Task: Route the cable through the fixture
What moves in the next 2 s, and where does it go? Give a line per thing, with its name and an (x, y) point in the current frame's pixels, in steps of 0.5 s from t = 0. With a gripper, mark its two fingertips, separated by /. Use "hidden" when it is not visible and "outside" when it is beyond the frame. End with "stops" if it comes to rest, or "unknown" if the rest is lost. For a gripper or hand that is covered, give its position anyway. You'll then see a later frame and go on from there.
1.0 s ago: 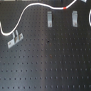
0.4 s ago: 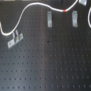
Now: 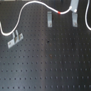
white cable with red band: (47, 6) (45, 8) (44, 9) stops
robot gripper: outside (73, 3)/(74, 1) (69, 7)/(70, 5) (70, 9)/(70, 8) (70, 15)/(70, 13)

